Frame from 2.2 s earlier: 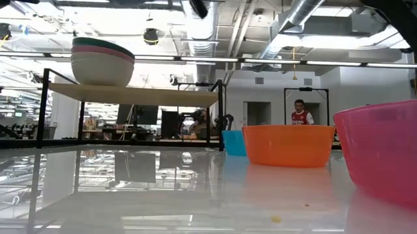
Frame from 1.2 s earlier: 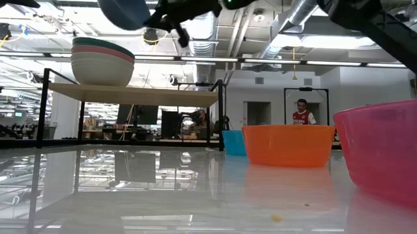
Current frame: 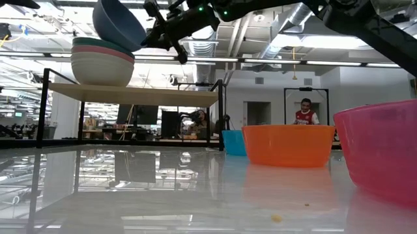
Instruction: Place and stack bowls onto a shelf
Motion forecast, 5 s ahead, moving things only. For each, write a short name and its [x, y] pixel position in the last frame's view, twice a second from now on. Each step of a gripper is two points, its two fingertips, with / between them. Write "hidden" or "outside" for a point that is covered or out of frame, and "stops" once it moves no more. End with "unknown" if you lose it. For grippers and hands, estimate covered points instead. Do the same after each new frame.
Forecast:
slate blue bowl: [119, 25] [105, 44] [102, 48] stops
translucent turquoise bowl: [248, 143] [248, 143] [248, 143] [248, 143] [248, 143] [248, 143] [248, 143] [248, 143] [251, 140] [250, 117] [219, 30]
robot's left gripper: [40, 11]/outside [40, 11]/outside [39, 11]/outside outside outside [79, 10]/outside [88, 18]/outside [90, 25]/[91, 8] [90, 26]/[91, 9] [89, 28]/[91, 11] [88, 30]/[91, 13]
robot's right gripper: [142, 43]/[142, 44] [139, 38]/[144, 45] [134, 16]/[137, 20] outside outside outside [315, 48]/[318, 52] [241, 89]/[242, 93] [238, 150]/[241, 151] [254, 123]/[254, 123] [214, 11]/[214, 11]

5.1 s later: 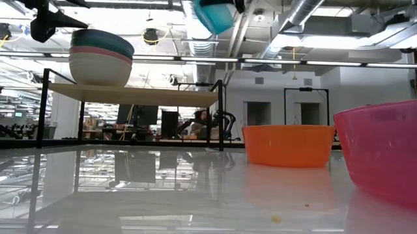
translucent turquoise bowl: [213, 13] [183, 61] [192, 82] stops
translucent orange bowl: [288, 146] [288, 146] [288, 146] [288, 146] [288, 146] [288, 146] [288, 146] [289, 136] [291, 111] [235, 7] [205, 16]
robot's left gripper: [88, 30]/[91, 13] [86, 34]/[89, 18] [85, 36]/[89, 20] [86, 36]/[89, 20] [86, 35]/[89, 19] [86, 34]/[88, 18] [85, 35]/[88, 19] [83, 38]/[87, 22] [82, 41]/[87, 25] [82, 43]/[87, 29] [81, 44]/[87, 31]
robot's right gripper: [201, 5]/[201, 5] [173, 63]/[174, 63] [184, 90]/[184, 90] [189, 92]/[191, 91] [200, 45]/[205, 48] [278, 35]/[284, 40] [307, 92]/[317, 96] [317, 150]/[323, 149] [305, 118]/[305, 119] [243, 28]/[243, 28] [214, 29]/[214, 29]

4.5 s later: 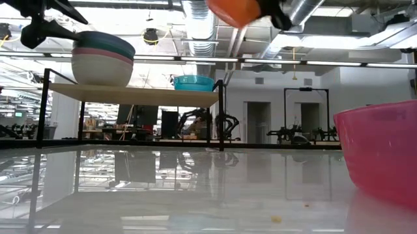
translucent orange bowl: [235, 7] [205, 16] [200, 41] [198, 56] [198, 62] [195, 72] [195, 76] [194, 80] stops
robot's right gripper: [243, 28]/[243, 28] [214, 29]/[214, 29] [197, 50]/[197, 50] [212, 64]/[212, 64] [210, 71]/[211, 71] [207, 76]/[207, 76] [205, 67]/[210, 69] [259, 32]/[264, 35] [360, 52]/[370, 53] outside outside

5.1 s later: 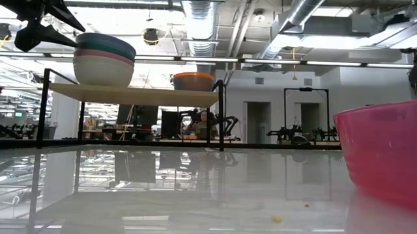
translucent lime green bowl: hidden hidden [304, 58] [239, 62] [217, 65] [195, 67] [194, 77] stops
robot's left gripper: [78, 49]/[84, 36] [77, 50]/[85, 37] [77, 50]/[84, 37] [74, 53]/[82, 41] [74, 53]/[82, 41] [74, 54]/[81, 41] [74, 53]/[81, 40] [75, 53]/[82, 40] [75, 52]/[82, 39] [75, 52]/[82, 39] [71, 56]/[79, 42]
robot's right gripper: outside outside [327, 59]/[328, 59] [253, 62]/[254, 62] [215, 66]/[216, 66] [209, 68]/[212, 69] [204, 51]/[211, 57] outside/[247, 3] outside outside/[373, 10] outside

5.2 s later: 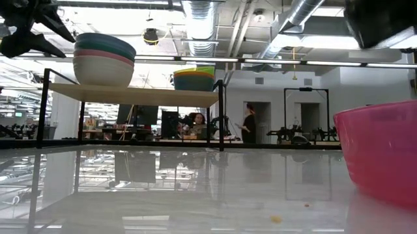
translucent pink bowl: [394, 152] [414, 135] [281, 75] [233, 58] [195, 48] [197, 62] [195, 75] stops
robot's left gripper: [66, 60]/[75, 47] [65, 61]/[73, 48] [65, 61]/[73, 48] [65, 61]/[73, 49] [65, 62]/[74, 49] [65, 62]/[74, 50] [65, 62]/[74, 50] [77, 50]/[84, 36] outside outside outside
robot's right gripper: outside outside [300, 86]/[300, 86] [223, 45]/[223, 45] [208, 61]/[208, 61] [211, 68]/[212, 68] [207, 65]/[213, 69] [208, 5]/[212, 13] outside outside outside

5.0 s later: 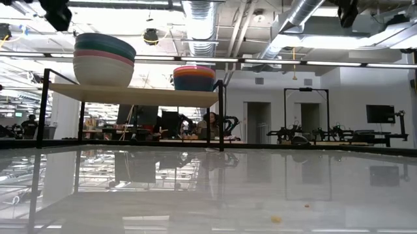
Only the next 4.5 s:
robot's left gripper: outside [96, 24]/[83, 4] [94, 43]/[77, 22] [90, 28]/[71, 6] [97, 59]/[82, 41] [93, 55]/[73, 40] [61, 32]/[23, 15] stops
robot's right gripper: outside [313, 9]/[312, 21] [320, 17]/[318, 30] outside [357, 9]/[348, 24] [339, 59]/[336, 68] [366, 40]/[352, 49] stops

